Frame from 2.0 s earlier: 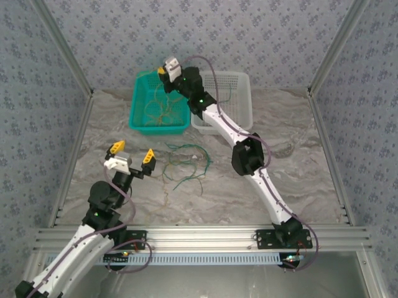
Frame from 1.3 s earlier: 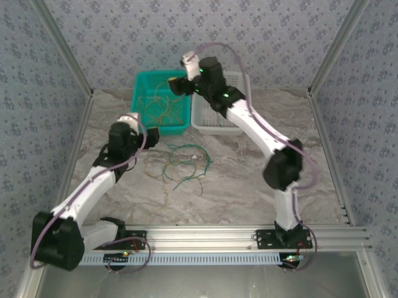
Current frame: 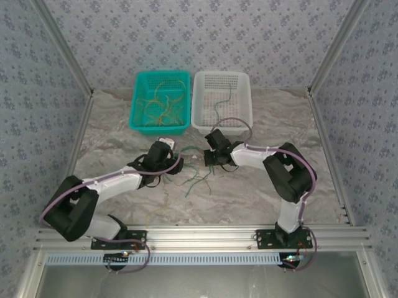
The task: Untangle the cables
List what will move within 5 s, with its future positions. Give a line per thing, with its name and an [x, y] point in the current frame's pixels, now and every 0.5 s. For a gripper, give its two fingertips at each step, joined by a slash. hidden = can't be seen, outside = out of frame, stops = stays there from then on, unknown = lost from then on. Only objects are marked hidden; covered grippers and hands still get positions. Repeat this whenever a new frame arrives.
green cable: [199, 161] [203, 149] [207, 137] [208, 136] [204, 137] [200, 134] [195, 132] [193, 131] [193, 133] [194, 135] [198, 135]
robot's left gripper: [166, 158]/[180, 160] [152, 139]/[169, 142] [153, 134]/[170, 141] [156, 134]/[173, 145] [161, 128]/[174, 138] [166, 130]/[166, 130] [165, 123]/[165, 123] [166, 123]/[166, 123] [167, 123]/[167, 123] [163, 123]/[163, 123] [154, 131]/[154, 131]
robot's right gripper: [210, 158]/[210, 158] [212, 139]/[213, 139] [222, 129]/[222, 129] [225, 128]/[225, 128] [216, 134]/[217, 134] [214, 137]/[215, 137] [225, 144]/[233, 140] [207, 164]/[214, 155] [204, 156]/[210, 149] [216, 142]/[216, 142] [226, 136]/[226, 136]

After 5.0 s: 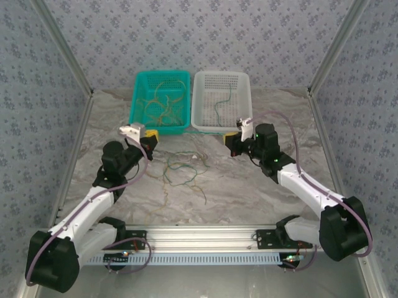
green cable: [198, 135] [199, 133] [192, 140] [195, 135] [202, 132] [209, 131] [209, 130] [208, 131] [209, 129] [210, 124] [214, 121]
robot's left gripper: [154, 131]/[154, 131] [157, 121]/[157, 121] [159, 119]/[159, 119] [160, 120]/[172, 129] [174, 133]/[183, 143] [179, 137]/[180, 139] [180, 138]/[180, 138] [182, 139]/[182, 139] [181, 134]/[181, 134] [178, 124]/[178, 124] [179, 124]/[179, 124]
robot's right gripper: [226, 136]/[226, 136] [219, 142]/[220, 142] [220, 140]/[220, 140] [223, 137]/[223, 137] [228, 135]/[228, 135] [238, 133]/[238, 133] [239, 133]/[239, 133] [234, 136]/[235, 136] [234, 136]/[242, 131] [229, 150]/[242, 142] [233, 142]/[247, 136]

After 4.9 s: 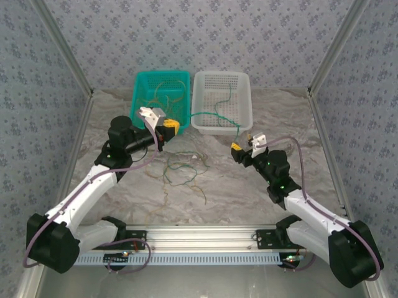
green cable: [210, 119] [227, 128] [244, 136] [263, 129] [263, 126] [262, 122] [264, 122] [241, 93] [230, 94] [227, 97] [225, 100]
robot's left gripper: [178, 124]/[178, 124] [179, 124]/[179, 124] [165, 125]/[165, 125] [144, 120]/[144, 120] [169, 101]/[169, 101] [202, 89]/[202, 89] [206, 96]/[214, 97] [171, 93]/[182, 94] [149, 139]/[161, 140] [150, 142]/[162, 143] [155, 143]/[167, 144]
robot's right gripper: [233, 143]/[248, 136] [232, 130]/[245, 124] [256, 123]/[257, 123] [282, 129]/[283, 129] [283, 132]/[284, 133] [293, 130]/[293, 130] [295, 124]/[295, 125] [278, 99]/[279, 100] [255, 91]/[256, 91] [240, 103]/[240, 103] [236, 111]/[236, 111]

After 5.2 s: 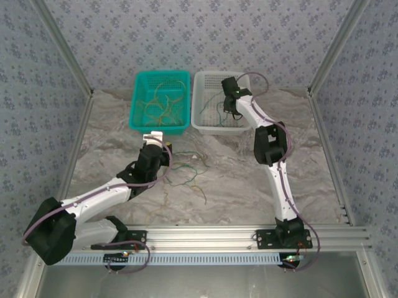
green cable: [183, 169] [183, 169] [183, 169] [183, 169] [184, 168] [189, 158] [195, 129] [196, 124] [197, 124] [197, 128] [194, 135]
yellow cable: [188, 171] [188, 171] [188, 171] [189, 171] [190, 170] [192, 162] [195, 131] [196, 126] [197, 127] [196, 130] [191, 136]
robot's left gripper: [155, 143]/[167, 144] [153, 141]/[165, 142] [149, 141]/[164, 141] [166, 161]/[182, 165] [163, 154]/[180, 156] [143, 141]/[163, 140] [144, 135]/[160, 137] [164, 133]/[179, 141] [180, 133]/[180, 133] [177, 126]/[177, 126] [183, 128]/[183, 128]
robot's right gripper: [234, 109]/[237, 109] [228, 88]/[246, 91] [213, 115]/[226, 112] [206, 161]/[216, 157] [205, 163]/[206, 163] [207, 138]/[208, 138] [218, 124]/[219, 124] [223, 122]/[224, 121] [224, 124]/[225, 124] [225, 133]/[226, 132] [220, 139]/[231, 135]

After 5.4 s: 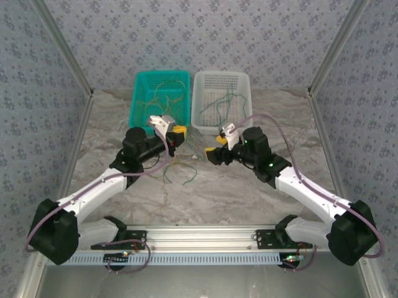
green cable: [192, 141] [196, 134] [200, 128] [213, 123] [232, 118] [251, 114] [250, 113] [245, 113] [236, 108] [224, 96] [219, 94]
yellow cable: [187, 142] [182, 136] [178, 131] [168, 118] [155, 99] [142, 81] [148, 85] [159, 94] [166, 100] stops
robot's left gripper: [186, 129]/[186, 130] [188, 129]/[188, 129] [184, 127]/[184, 127] [149, 118]/[149, 118] [132, 112]/[132, 112] [126, 63]/[127, 63] [139, 28]/[139, 28] [162, 76]/[162, 76] [158, 94]/[171, 96] [145, 75]/[164, 77] [153, 129]/[170, 133]
robot's right gripper: [206, 149]/[217, 139] [187, 151]/[196, 138] [191, 132]/[191, 131] [232, 119]/[233, 119] [263, 113]/[264, 113] [262, 118]/[262, 118] [261, 121]/[262, 121] [257, 122]/[258, 122] [243, 106]/[244, 106] [231, 89]/[231, 89] [219, 91]/[225, 93]

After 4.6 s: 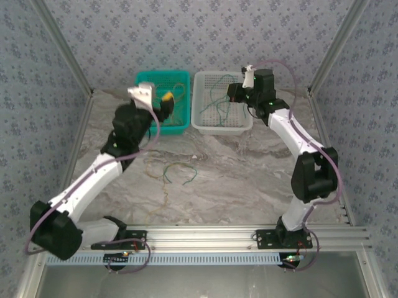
green cable: [221, 93] [219, 95] [216, 96] stops
short green cable: [180, 170] [180, 170] [180, 170] [180, 170] [179, 171] [177, 172] [173, 172] [175, 163] [184, 152] [190, 144] [192, 142]
yellow cable: [166, 188] [166, 188] [166, 188] [166, 188] [166, 188] [164, 188] [162, 188] [169, 180] [177, 172] [185, 160] [188, 148]
robot's left gripper: [151, 90]/[169, 93] [151, 128]/[168, 132] [149, 138]/[166, 139] [155, 157]/[172, 159] [159, 169]/[173, 170] [162, 167]/[169, 167] [146, 165]/[156, 163] [142, 165]/[154, 163] [132, 157]/[146, 151] [141, 145]/[154, 142] [153, 131]/[169, 139]
robot's right gripper: [228, 88]/[229, 88] [220, 90]/[229, 93] [222, 103]/[238, 101] [201, 154]/[211, 148] [193, 167]/[201, 162] [191, 170]/[201, 164] [181, 185]/[191, 178] [188, 176]/[188, 176] [196, 164]/[196, 164] [204, 156]/[204, 156] [213, 146]/[213, 146]

